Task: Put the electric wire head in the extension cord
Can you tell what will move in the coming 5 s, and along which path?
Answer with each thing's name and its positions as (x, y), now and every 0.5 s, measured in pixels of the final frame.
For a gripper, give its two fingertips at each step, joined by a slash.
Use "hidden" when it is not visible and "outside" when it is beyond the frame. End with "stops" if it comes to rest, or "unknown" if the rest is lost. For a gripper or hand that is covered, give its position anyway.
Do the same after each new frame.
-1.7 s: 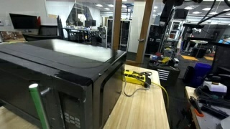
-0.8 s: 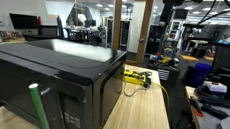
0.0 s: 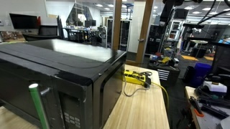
gripper: (161, 34)/(159, 33) (161, 34)/(159, 33) (162, 38)/(160, 38) (157, 45)/(155, 45) (153, 52)/(153, 54) (151, 57)/(151, 60) (148, 60)/(148, 64) (146, 65)/(146, 69) (145, 66)/(144, 70) (145, 69)/(144, 74) (144, 69)/(144, 73)

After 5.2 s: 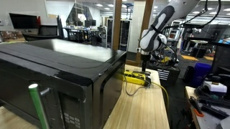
gray power cord with plug: (141, 75) (140, 74) (139, 74) (139, 73) (139, 72) (136, 72) (140, 72) (146, 73) (146, 73) (145, 72) (143, 71)
gripper: (144, 70)/(143, 74) (142, 72)/(142, 75) (141, 74)/(141, 74) (143, 75)/(143, 75) (143, 74)/(143, 74) (139, 71)/(139, 71) (147, 72)/(147, 72) (156, 71)/(156, 71) (157, 72)/(157, 72) (156, 70)/(156, 70) (152, 67)/(152, 67)

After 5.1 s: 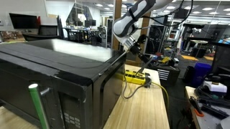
gripper: (151, 66)/(151, 66) (150, 67)/(150, 67) (151, 64)/(151, 64) (155, 63)/(155, 63) (157, 63)/(157, 63) (156, 63)/(156, 63) (155, 64)/(155, 64) (154, 64)/(154, 64) stops

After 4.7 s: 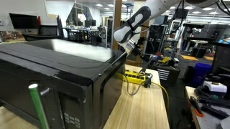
gripper: (153, 65)/(153, 65) (152, 65)/(152, 65) (151, 65)/(151, 65) (150, 65)/(150, 65) (150, 64)/(150, 64) (149, 64)/(149, 64) (149, 65)/(149, 65) (148, 69)/(149, 70) (145, 71)/(147, 74) (141, 69)/(143, 72) (137, 67)/(139, 71)

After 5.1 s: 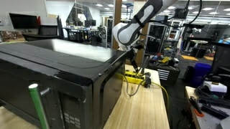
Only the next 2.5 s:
gripper: (136, 67)/(138, 72) (133, 67)/(134, 72) (132, 62)/(131, 66) (131, 55)/(130, 60) (133, 59)/(133, 66) (135, 59)/(135, 66)

